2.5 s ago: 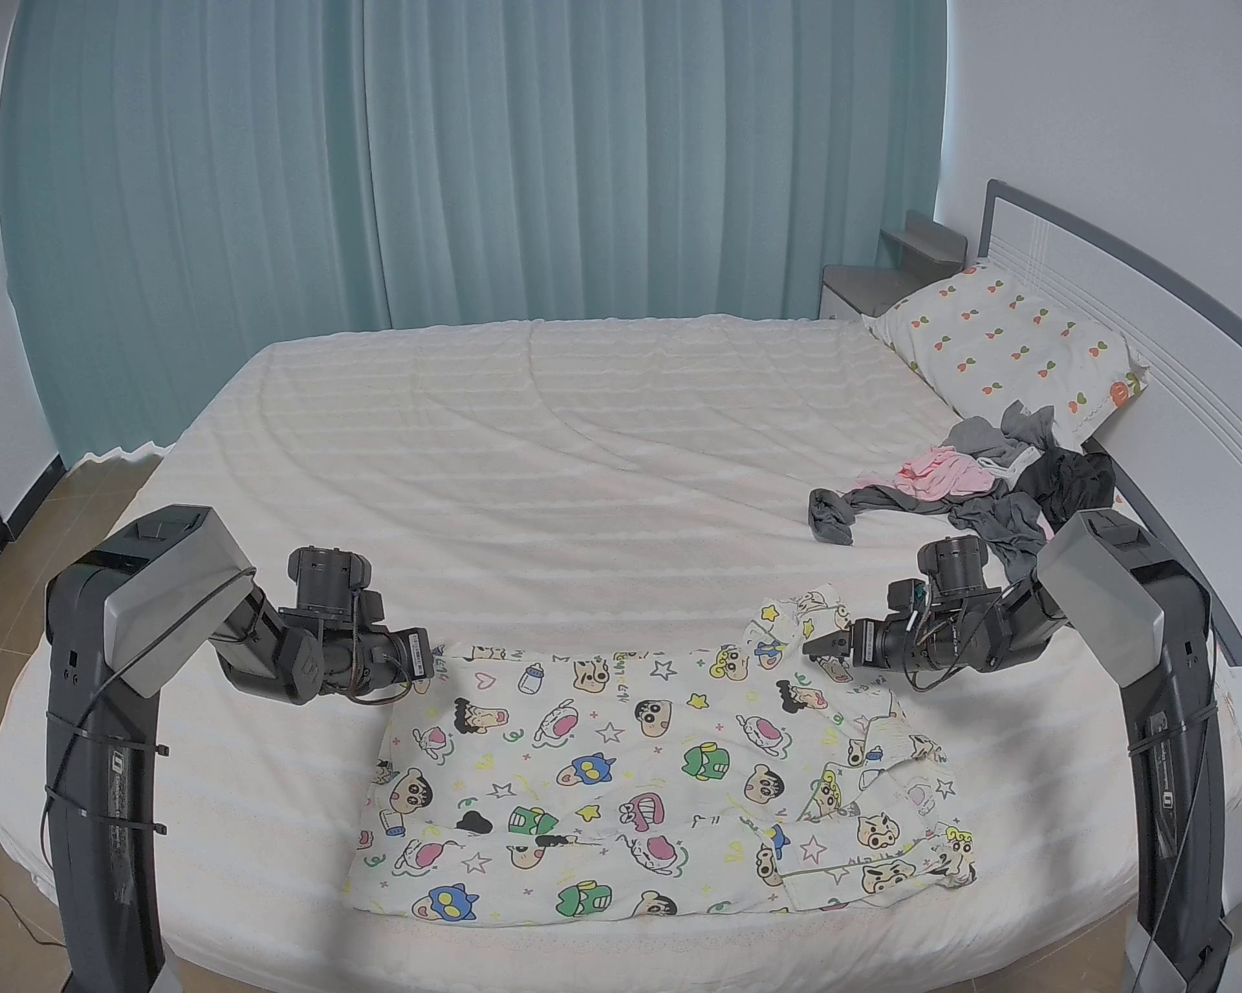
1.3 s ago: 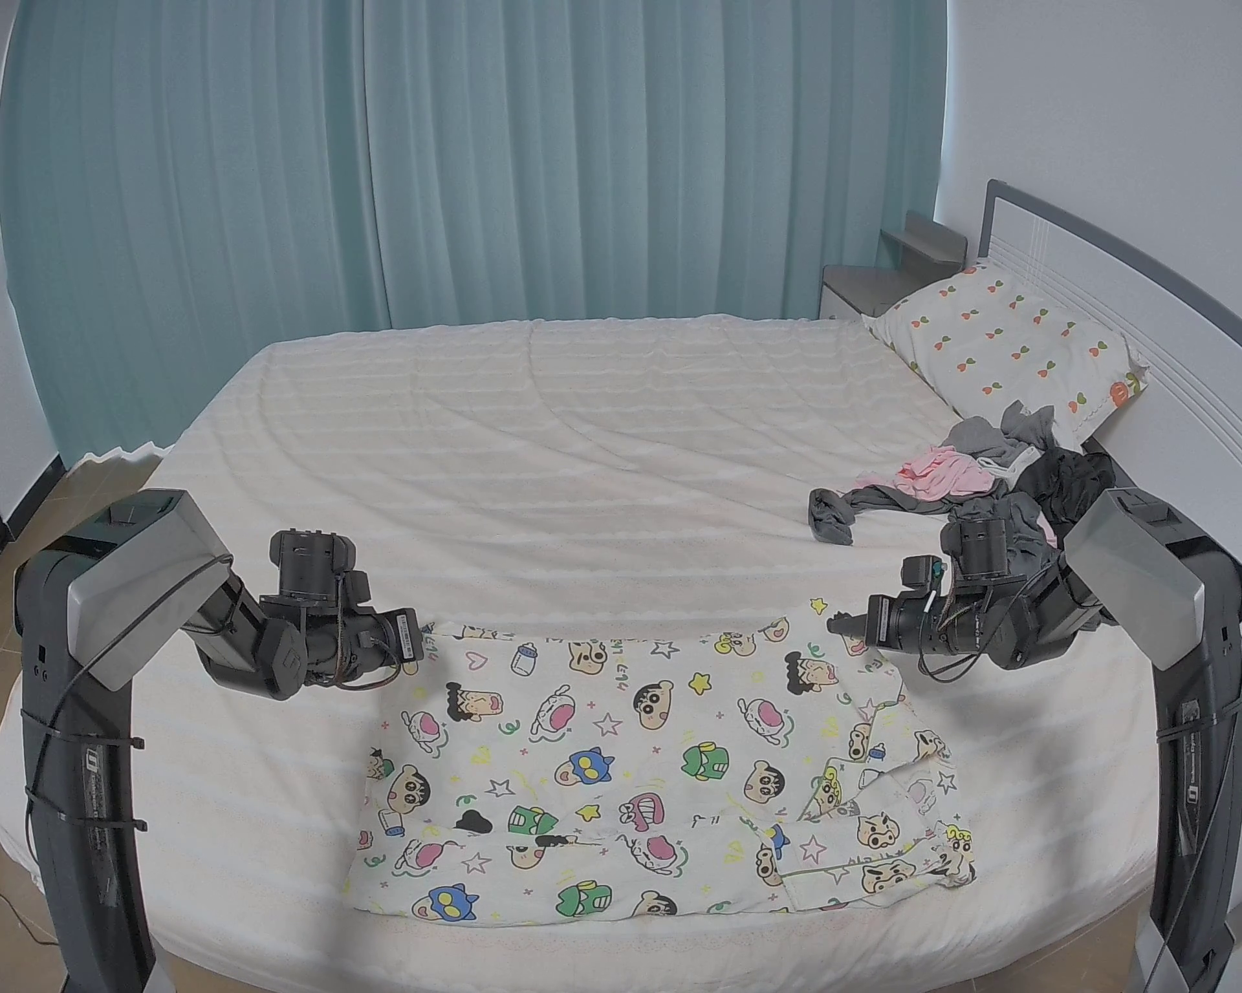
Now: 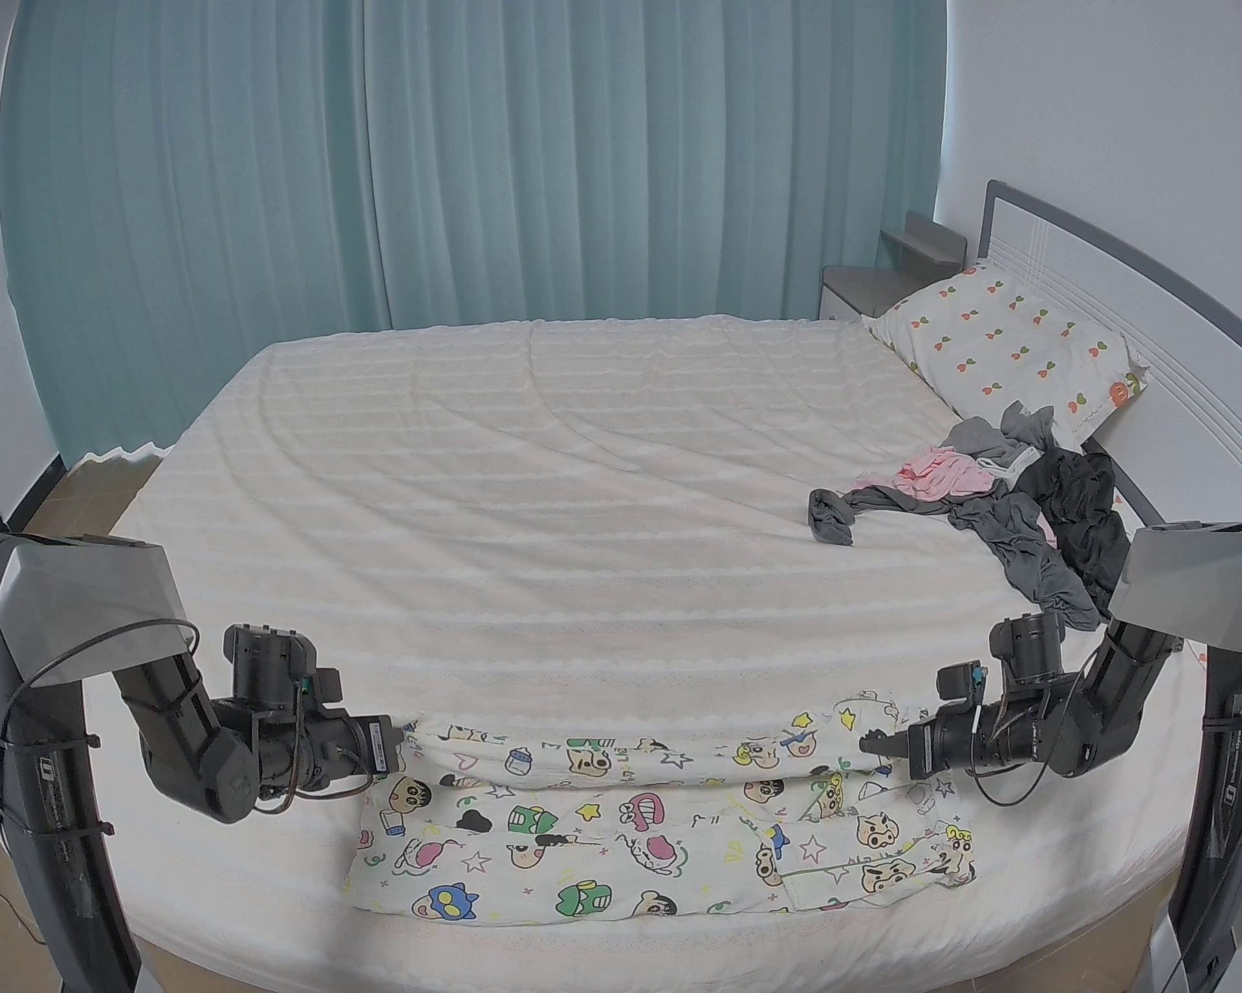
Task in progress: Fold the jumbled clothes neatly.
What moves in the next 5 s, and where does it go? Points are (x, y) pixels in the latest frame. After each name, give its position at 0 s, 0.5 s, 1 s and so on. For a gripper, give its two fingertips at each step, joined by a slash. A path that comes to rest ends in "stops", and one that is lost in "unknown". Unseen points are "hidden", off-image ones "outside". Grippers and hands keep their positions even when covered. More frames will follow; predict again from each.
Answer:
robot's left gripper: (393, 742)/(397, 742) (385, 808)/(418, 810) (344, 808)/(414, 796) (319, 808)/(355, 753) stops
robot's right gripper: (870, 751)/(873, 750) (867, 812)/(883, 804) (880, 784)/(937, 765) (837, 701)/(896, 703) (806, 754)/(875, 761) (830, 777)/(901, 790) (821, 725)/(897, 737) (770, 704)/(843, 711) (759, 727)/(833, 729) (788, 726)/(799, 726) (775, 725)/(778, 725)

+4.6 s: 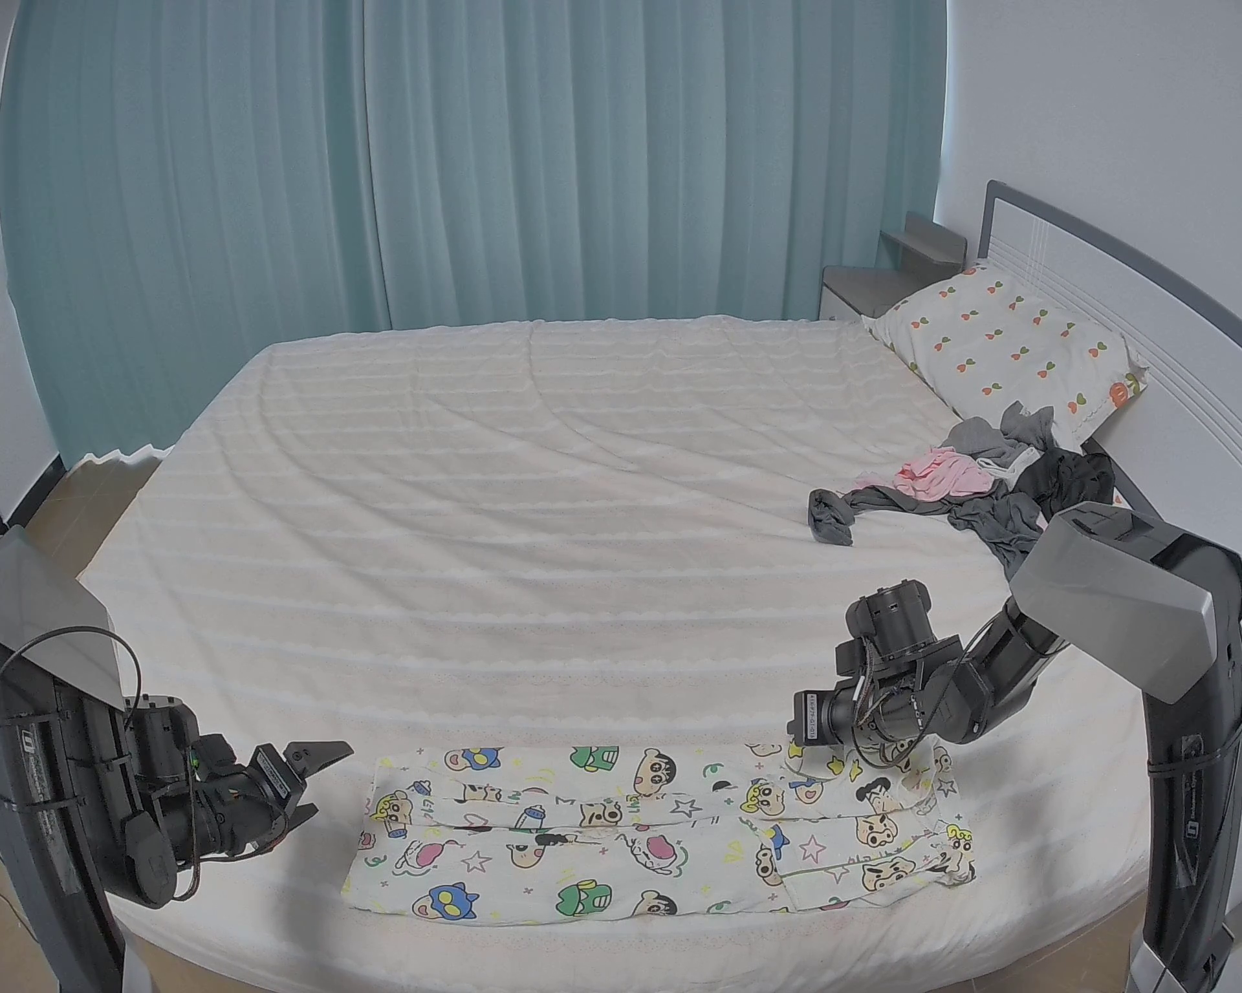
robot's left gripper: (314, 807)/(347, 751) (314, 808)/(347, 751) (314, 807)/(347, 751) (314, 808)/(348, 751) (314, 808)/(348, 751) (314, 808)/(348, 751) (314, 808)/(348, 751) (314, 808)/(348, 752) (323, 808)/(373, 766) (355, 787)/(430, 766) (332, 800)/(416, 802)
robot's right gripper: (792, 726)/(795, 726) (769, 721)/(772, 721) (753, 725)/(793, 725) (800, 719)/(873, 727) (814, 744)/(888, 751) (832, 764)/(894, 769) (875, 791)/(878, 791) (881, 813)/(916, 813) (893, 771)/(965, 783) (970, 713)/(1035, 736) (997, 702)/(1055, 721)

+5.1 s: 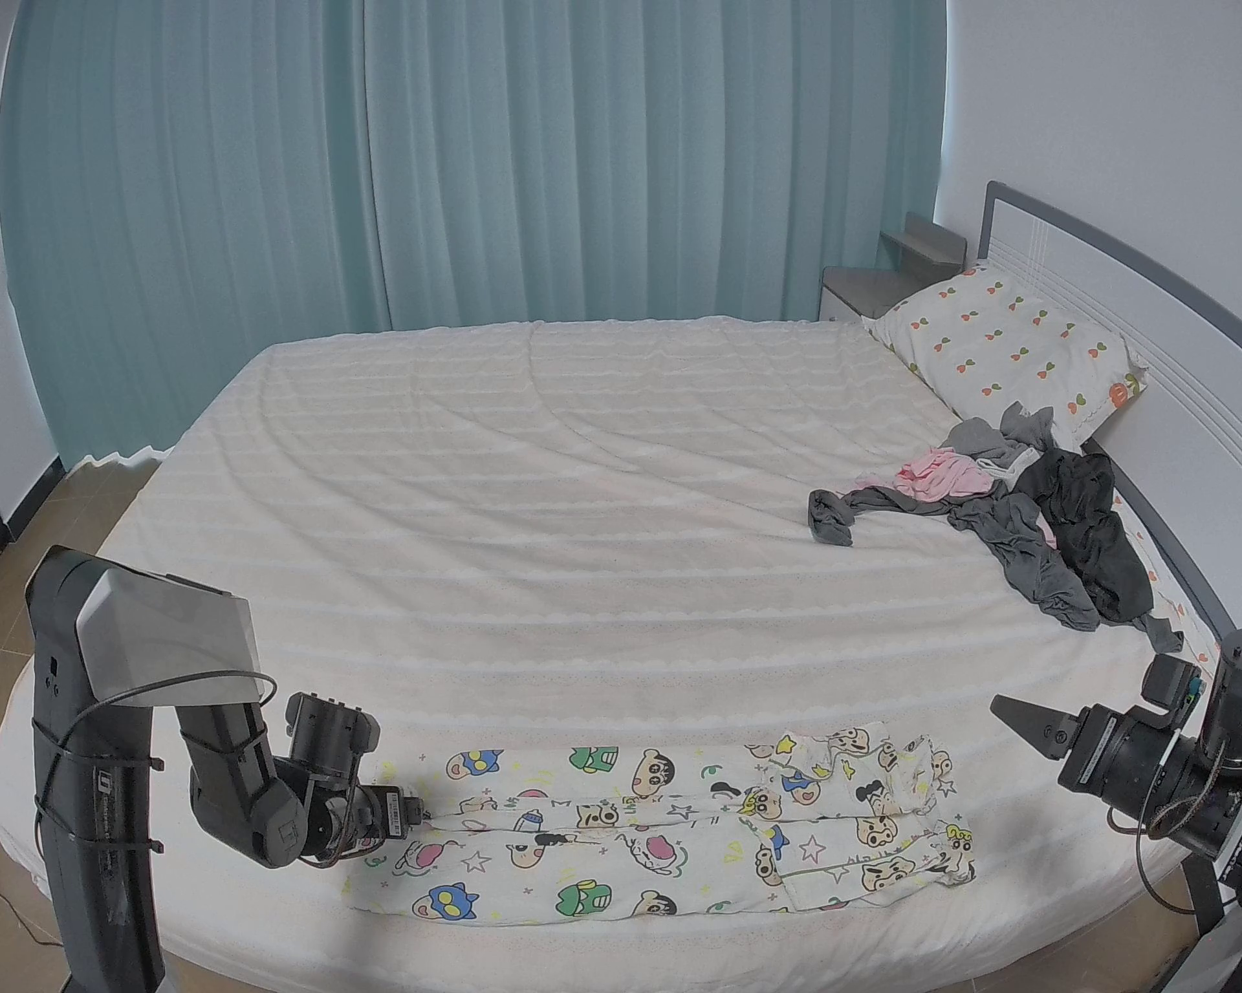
white cartoon-print shirt: (664, 828) (664, 828) (664, 828) (664, 828) (664, 828) (664, 828) (662, 828) (654, 829) (607, 826) (488, 807) (351, 792)
robot's left gripper: (329, 804)/(413, 809) (326, 785)/(411, 780) (362, 794)/(446, 789) (369, 815)/(454, 814) (360, 814)/(444, 812) (360, 812)/(444, 811) (398, 814)/(404, 814) (386, 804)/(391, 804) (327, 780)/(332, 779) (198, 731)/(201, 728) (78, 675)/(80, 672)

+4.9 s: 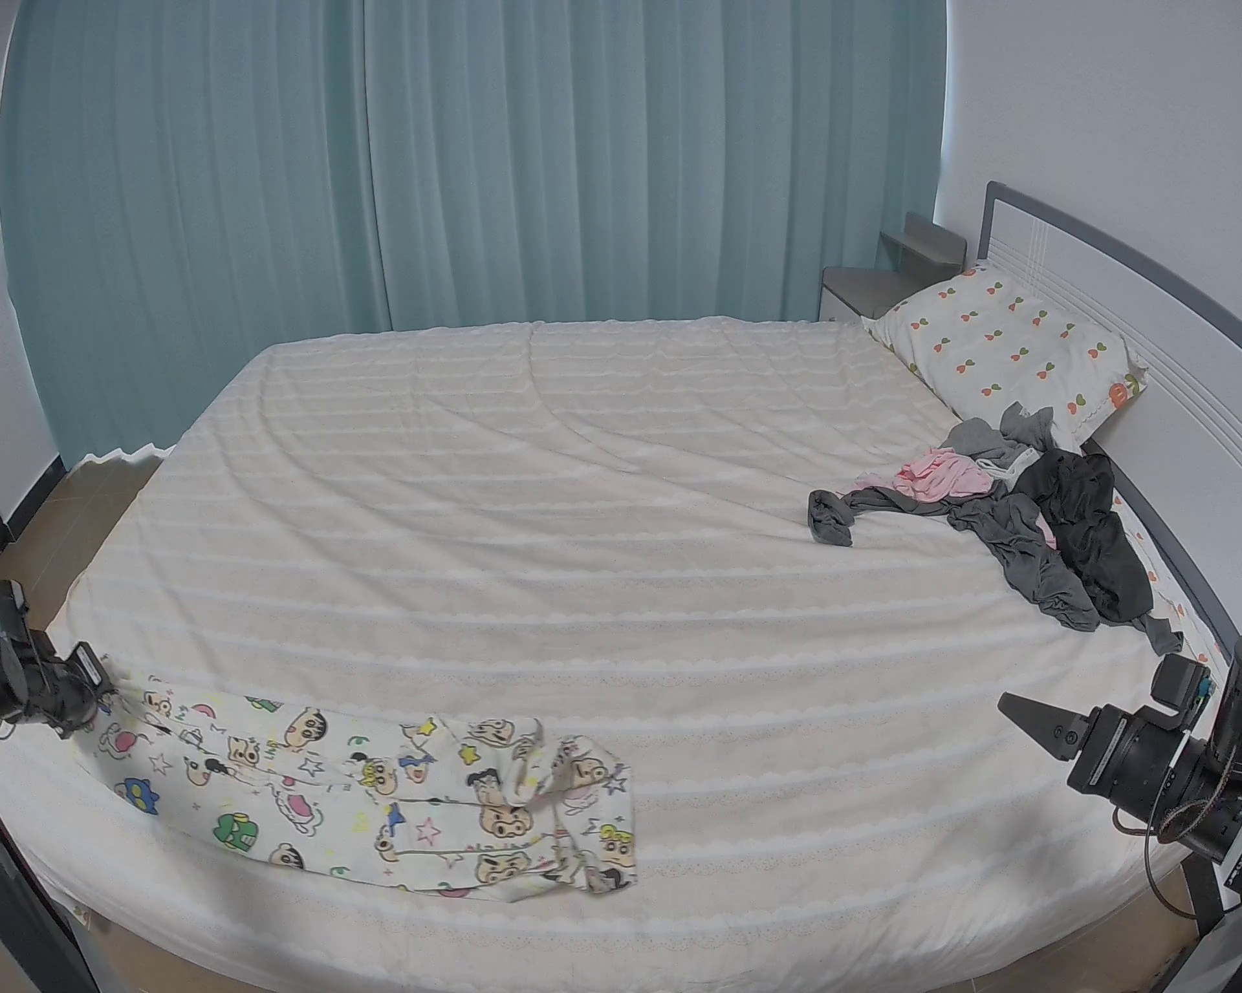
white cartoon-print shirt: (361, 793) (310, 787) (359, 784) (385, 789) (411, 794) (431, 794) (443, 786) (454, 777) (512, 783) (582, 791) (581, 794)
robot's left gripper: (98, 687)/(101, 684) (119, 657)/(122, 653) (292, 651)/(297, 648) (467, 702)/(473, 700) (446, 733)/(532, 701) (414, 745)/(501, 699) (402, 758)/(476, 698) (388, 755)/(450, 687) (363, 771)/(420, 703) (371, 765)/(419, 697) (375, 790)/(423, 725)
robot's right gripper: (1006, 699)/(1062, 718) (1006, 699)/(1062, 717) (1007, 697)/(1063, 716) (1012, 701)/(1068, 719) (1015, 700)/(1069, 717) (1013, 703)/(1068, 720) (1004, 716)/(1061, 731) (985, 733)/(1042, 745) (831, 783)/(907, 793) (721, 819)/(803, 824) (694, 810)/(774, 817)

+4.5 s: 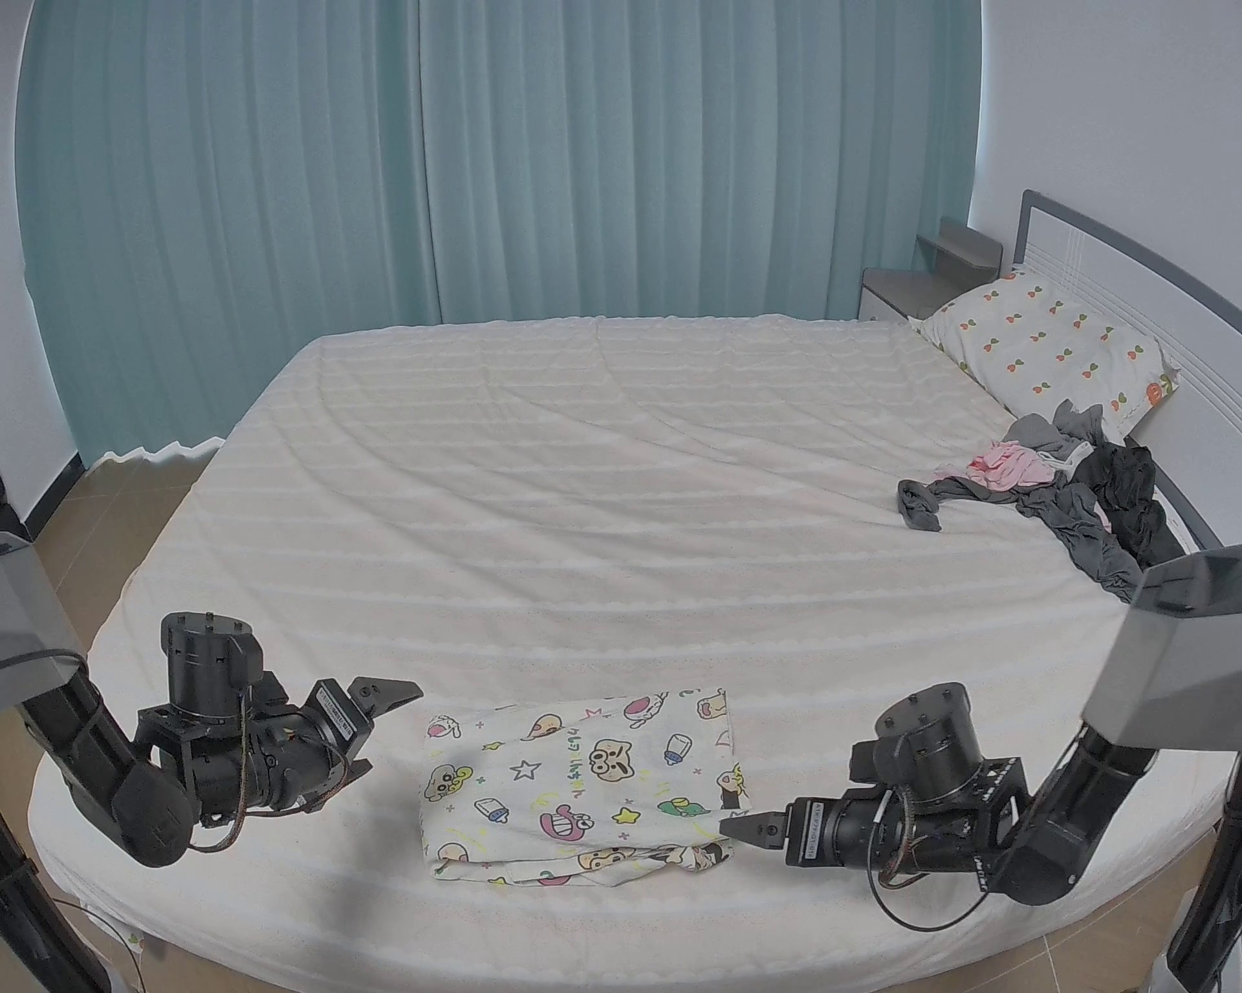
white cartoon-print shirt: (582, 791) (581, 794) (584, 797) (592, 800) (596, 801) stops
robot's left gripper: (371, 765)/(419, 697) (375, 790)/(423, 725) (376, 796)/(425, 731) (377, 799)/(426, 735) (378, 801)/(427, 737) (380, 802)/(430, 739) (389, 792)/(436, 729) (391, 800)/(437, 738) (391, 801)/(438, 740) (385, 793)/(449, 755) (410, 791)/(491, 774)
robot's right gripper: (721, 819)/(803, 824) (694, 810)/(774, 817) (736, 822)/(740, 823) (763, 856)/(767, 856) (768, 878)/(785, 876) (718, 763)/(801, 768) (692, 715)/(769, 728) (729, 710)/(733, 711) (741, 693)/(745, 694) (719, 746)/(797, 759) (687, 778)/(770, 783)

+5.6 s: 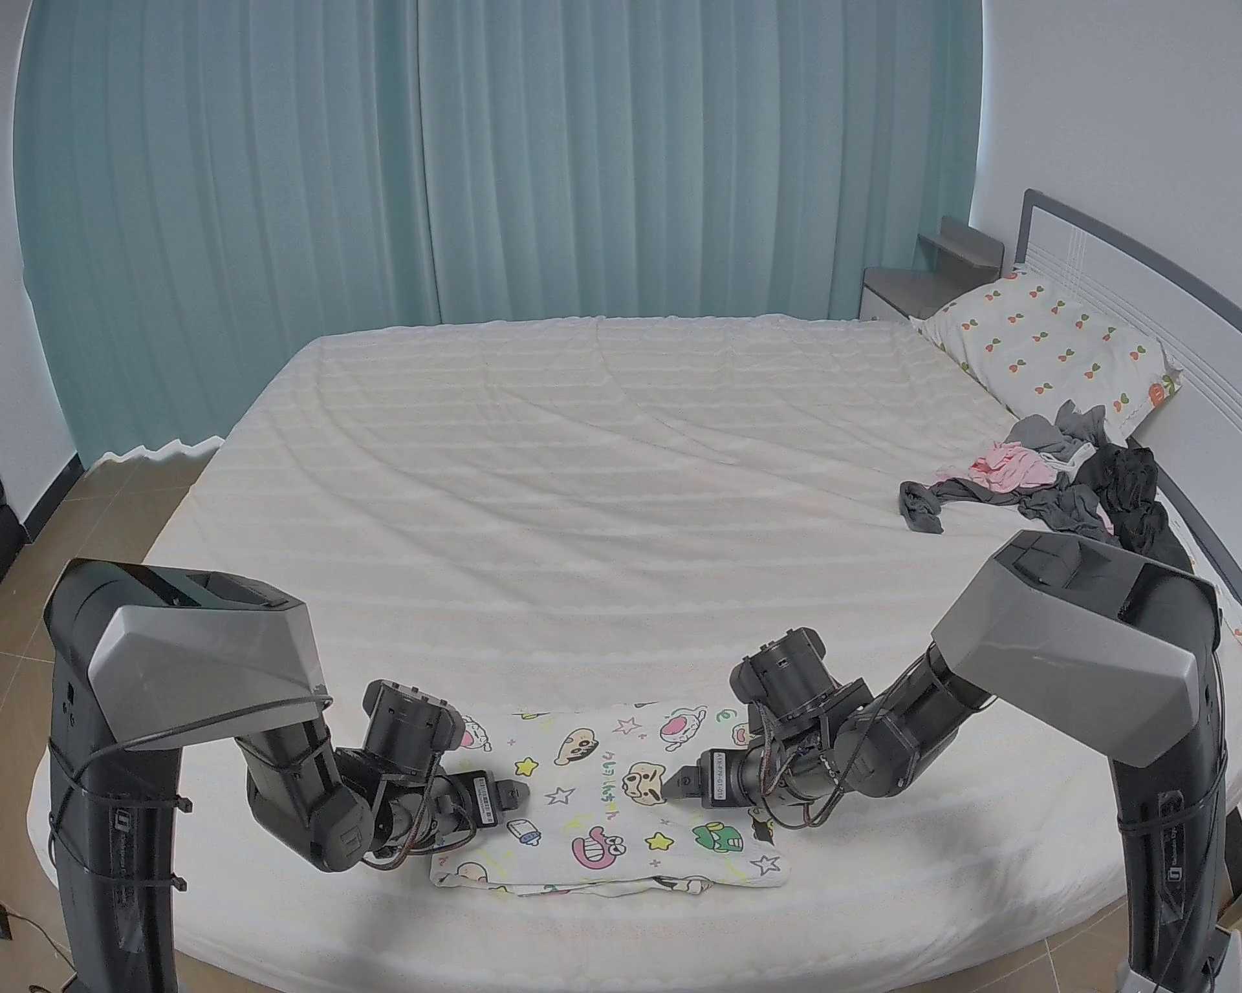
white cartoon-print shirt: (605, 801) (601, 801) (593, 800) (582, 799) (571, 797) (491, 785) (394, 770) (316, 758) stops
robot's left gripper: (438, 805)/(522, 794) (459, 809)/(516, 801) (480, 793)/(489, 792) (479, 790)/(487, 788) (457, 786)/(465, 785) (355, 761)/(361, 758) (234, 742)/(239, 740) (192, 746)/(232, 715) (115, 671)/(147, 616) (96, 599)/(109, 548) (183, 780)/(106, 834)
robot's right gripper: (662, 791)/(748, 793) (653, 802)/(726, 801) (685, 800)/(690, 800) (671, 783)/(753, 788) (769, 764)/(858, 777) (837, 753)/(924, 771) (855, 750)/(941, 770) (875, 735)/(960, 757) (980, 645)/(1057, 675) (1133, 663)/(1193, 676) (1197, 768)/outside

